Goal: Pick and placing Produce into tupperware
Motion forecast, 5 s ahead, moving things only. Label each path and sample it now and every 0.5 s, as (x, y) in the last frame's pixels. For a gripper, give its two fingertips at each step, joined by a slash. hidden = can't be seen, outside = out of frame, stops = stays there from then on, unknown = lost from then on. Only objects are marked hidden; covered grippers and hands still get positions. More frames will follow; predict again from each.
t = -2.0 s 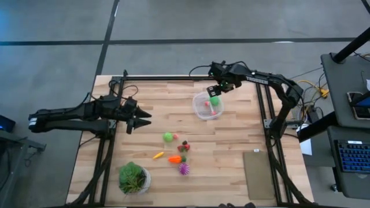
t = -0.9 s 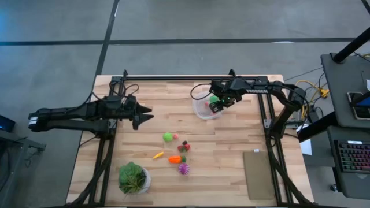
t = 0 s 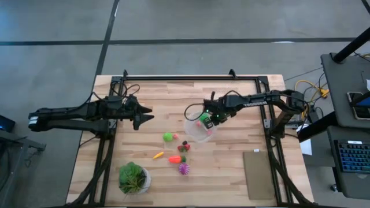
clear plastic tupperware: (200, 127) (197, 135) stops
green toy cabbage: (204, 118) (201, 125) stops
white toy stalk with pink ends: (203, 128) (199, 136) stops
robot's left gripper: (152, 110)/(153, 115) (152, 112)/(153, 117) (152, 113)/(153, 118) (159, 113)/(160, 118) (155, 126)/(155, 132) (156, 121)/(156, 129) (162, 131)/(162, 138) (166, 129)/(167, 136) (168, 129)/(169, 139) (169, 132)/(170, 142) (170, 132)/(171, 140)
robot's right gripper: (215, 123)/(216, 122) (211, 131)/(213, 131) (208, 129)/(216, 126) (213, 123)/(220, 119) (216, 130)/(222, 124) (217, 129)/(222, 123) (223, 115)/(229, 110) (230, 115)/(236, 109) stops

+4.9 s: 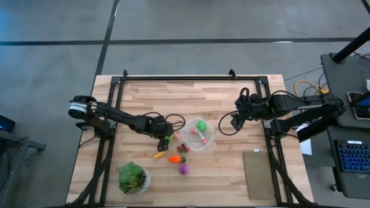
light green toy fruit: (168, 137) (168, 137) (173, 134) (186, 128) (186, 131) stops
robot's left gripper: (169, 132)/(171, 140) (170, 133)/(171, 140) (174, 127)/(175, 134) (188, 124)/(189, 131) (189, 126)/(189, 135) (176, 124)/(176, 134) (175, 129)/(175, 138) (176, 130)/(177, 138) (177, 133)/(178, 140) (177, 134)/(178, 138) (179, 133)/(179, 135)

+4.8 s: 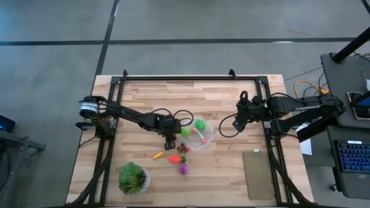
small toy peach: (175, 136) hidden hidden hidden hidden (191, 126) stops
robot's left gripper: (178, 135)/(178, 137) (180, 127)/(180, 130) (191, 126)/(191, 129) (196, 124)/(196, 128) (185, 121)/(186, 128) (168, 141)/(169, 148) (160, 148)/(163, 155) (159, 151)/(161, 157) (159, 151)/(161, 157) (159, 153)/(160, 155) (159, 155)/(160, 158)

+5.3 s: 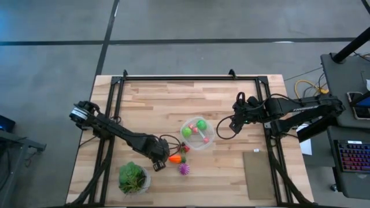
yellow toy corn: hidden hidden hidden hidden hidden hidden hidden (189, 125) hidden hidden (195, 140)
robot's left gripper: (161, 157)/(161, 158) (159, 157)/(160, 159) (157, 157)/(159, 162) (154, 160)/(156, 164) (153, 161)/(154, 161) (156, 161)/(156, 162) (166, 157)/(166, 157) (183, 128)/(183, 129) (200, 132)/(200, 132) (198, 132)/(199, 134) (188, 135)/(188, 143)

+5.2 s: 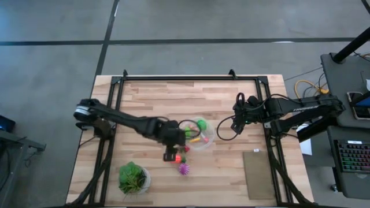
orange toy carrot: (177, 159) (177, 159) hidden hidden hidden hidden hidden hidden (196, 131) (203, 134) (203, 133)
robot's left gripper: (180, 141)/(179, 149) (177, 153)/(177, 161) (178, 155)/(178, 163) (179, 156)/(180, 164) (178, 157)/(179, 164) (179, 157)/(179, 162) (178, 154)/(178, 159) (190, 132)/(191, 137) (197, 130)/(198, 135) (191, 134)/(193, 142) (182, 146)/(189, 151)

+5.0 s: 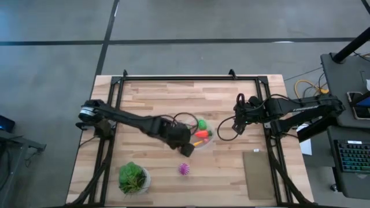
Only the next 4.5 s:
purple striped toy onion: (184, 169) (184, 169) hidden hidden hidden hidden hidden hidden hidden (194, 142)
robot's left gripper: (182, 146)/(189, 151) (179, 166)/(188, 168) (182, 170)/(190, 173) (182, 167)/(191, 169) (182, 163)/(190, 166) (182, 163)/(190, 165) (189, 159)/(195, 161) (193, 132)/(200, 135) (191, 132)/(198, 137) (193, 133)/(201, 139)
robot's right gripper: (234, 118)/(239, 111) (244, 116)/(248, 107) (249, 113)/(254, 105) stops

